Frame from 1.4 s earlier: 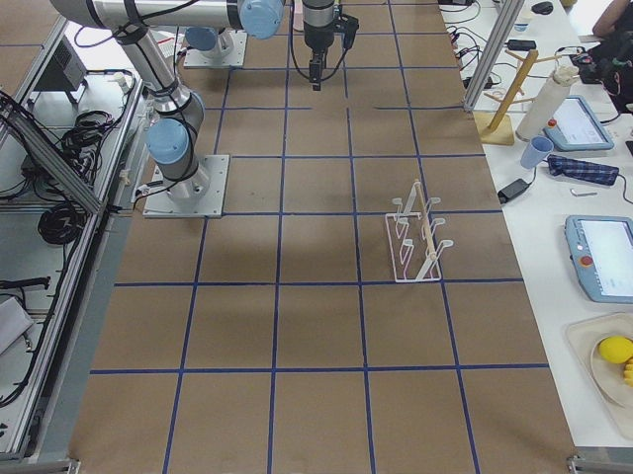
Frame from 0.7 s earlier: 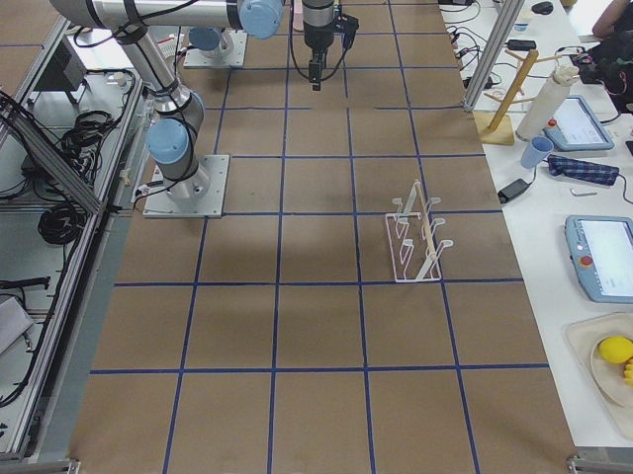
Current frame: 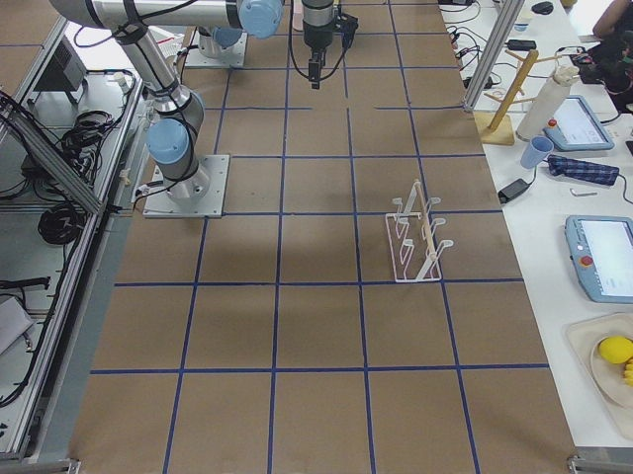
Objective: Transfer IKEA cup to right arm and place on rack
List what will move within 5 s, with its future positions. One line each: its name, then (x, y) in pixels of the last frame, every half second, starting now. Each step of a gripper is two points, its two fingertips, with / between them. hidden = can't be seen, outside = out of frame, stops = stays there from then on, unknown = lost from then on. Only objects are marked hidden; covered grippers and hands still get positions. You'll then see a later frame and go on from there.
robot's left gripper: outside outside outside/(306, 4) outside/(305, 7) (306, 3)/(304, 10) (304, 6)/(303, 12) (303, 9)/(303, 13) (304, 10)/(304, 10) (305, 6)/(305, 6) outside outside
robot's right gripper: (321, 67)/(316, 89) (325, 36)/(319, 63) (329, 2)/(324, 34) outside/(326, 32) outside/(327, 23) outside/(326, 16) outside/(327, 10) outside/(329, 3) stops

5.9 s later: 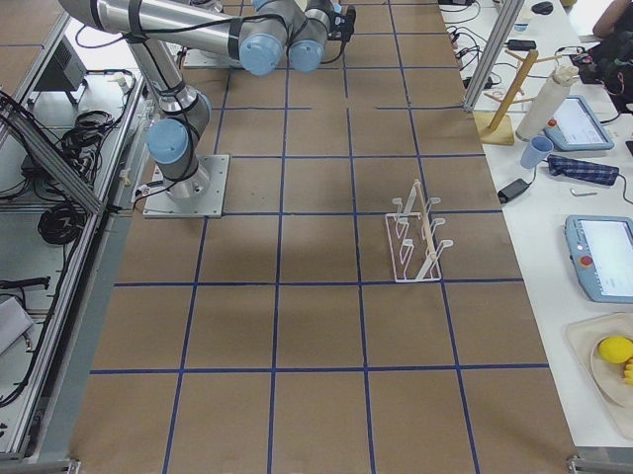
robot's left gripper: outside outside outside outside outside outside outside outside outside (331, 3)/outside (337, 22)/(337, 17)
robot's right gripper: outside/(326, 5) outside/(328, 9) outside/(328, 11) outside/(324, 7) outside outside outside outside outside/(327, 6) (331, 11)/(322, 34) (321, 57)/(319, 81)

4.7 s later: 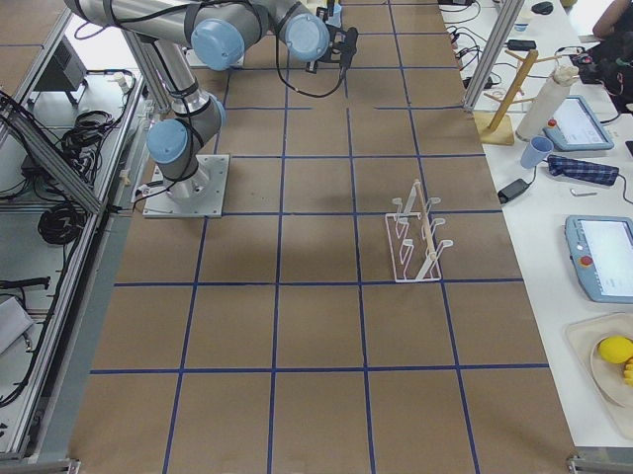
pale pink cup: hidden hidden hidden (371, 152) (383, 169) (396, 186) (398, 195) (395, 199) (393, 204) stops
robot's left gripper: (333, 15)/(334, 2) (338, 26)/(337, 29) outside/(343, 7) outside outside stops
robot's right gripper: (323, 30)/(318, 54) (325, 78)/(324, 100) (344, 111)/(348, 130) (374, 141)/(380, 159) (390, 163)/(398, 180) (397, 175)/(405, 192) (397, 182)/(404, 199) (394, 188)/(401, 205) (393, 192)/(399, 210) stops

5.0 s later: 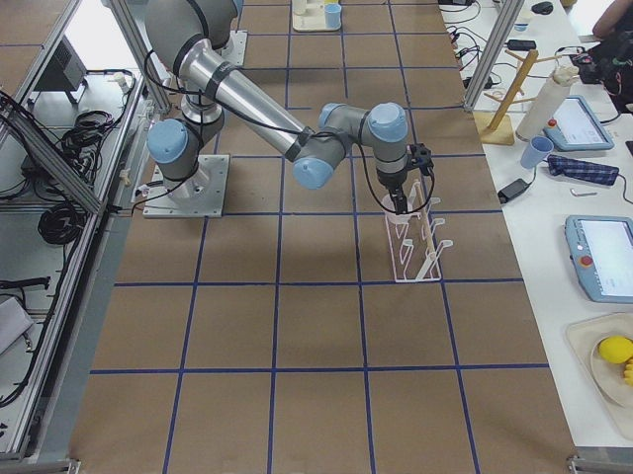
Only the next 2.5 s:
robot's right gripper: (390, 189)/(399, 214) (376, 168)/(382, 193) (352, 124)/(352, 149) (339, 87)/(338, 109) (325, 68)/(325, 89) (317, 63)/(317, 84)

